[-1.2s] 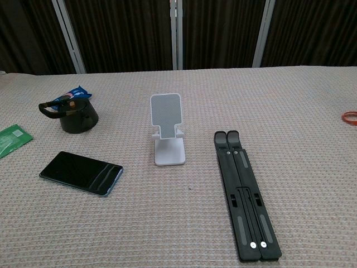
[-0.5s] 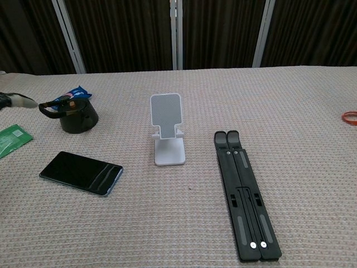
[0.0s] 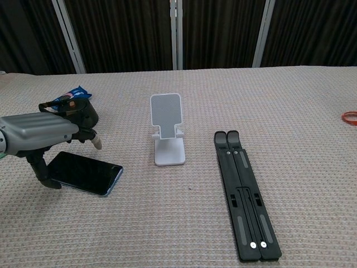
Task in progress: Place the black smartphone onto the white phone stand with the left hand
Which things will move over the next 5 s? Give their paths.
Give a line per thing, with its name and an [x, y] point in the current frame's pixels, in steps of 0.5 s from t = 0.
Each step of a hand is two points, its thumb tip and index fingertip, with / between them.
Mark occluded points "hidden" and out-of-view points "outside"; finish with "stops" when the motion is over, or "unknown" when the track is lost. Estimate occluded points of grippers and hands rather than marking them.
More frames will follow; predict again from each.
black smartphone: [81, 173] [81, 173] [78, 169] [94, 118] [138, 87] [143, 87] [161, 94] [167, 98] stops
left robot hand: [60, 187]/[100, 148] [63, 190]/[98, 158] [62, 185]/[92, 153] [74, 136]/[104, 99] [113, 76]/[158, 68] [122, 78]/[164, 83] [140, 89]/[181, 93] [145, 91]/[195, 99] [144, 88]/[213, 100] [141, 59]/[216, 25] [23, 88]/[42, 7]

